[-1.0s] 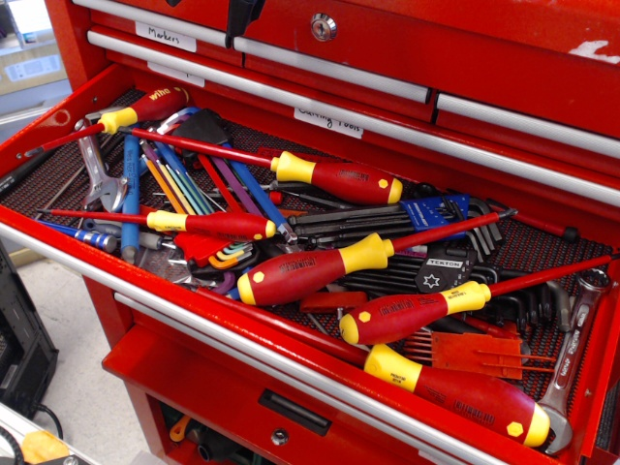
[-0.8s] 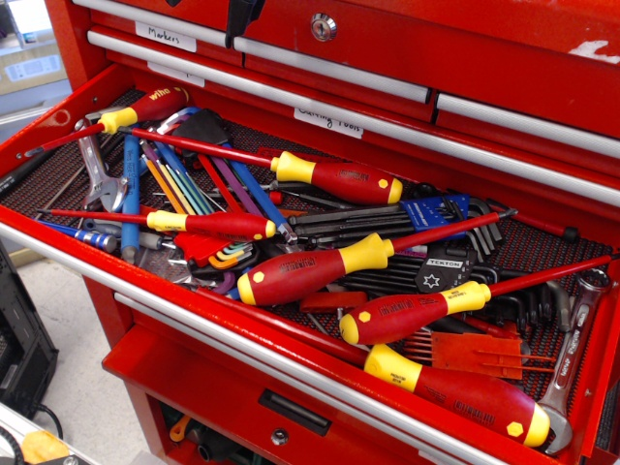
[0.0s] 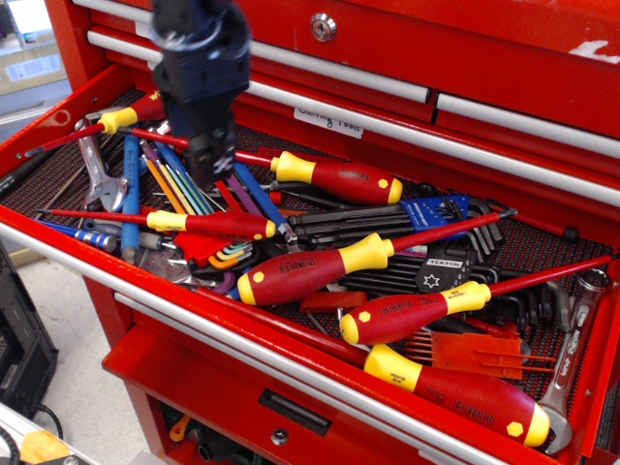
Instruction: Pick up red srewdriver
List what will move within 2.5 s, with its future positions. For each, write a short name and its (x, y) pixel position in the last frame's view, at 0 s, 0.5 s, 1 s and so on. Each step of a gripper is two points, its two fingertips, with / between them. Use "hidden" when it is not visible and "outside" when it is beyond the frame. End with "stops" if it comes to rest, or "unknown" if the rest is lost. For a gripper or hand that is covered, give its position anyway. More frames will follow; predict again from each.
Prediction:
small red and yellow screwdriver: (174, 222) (174, 222) (174, 222) (174, 205) (174, 189) (173, 172)
black robot gripper: (211, 186)/(201, 170) (198, 218)/(192, 194) (191, 237)/(192, 213) (191, 221)/(191, 197) (191, 204)/(189, 180) (192, 187)/(188, 164)

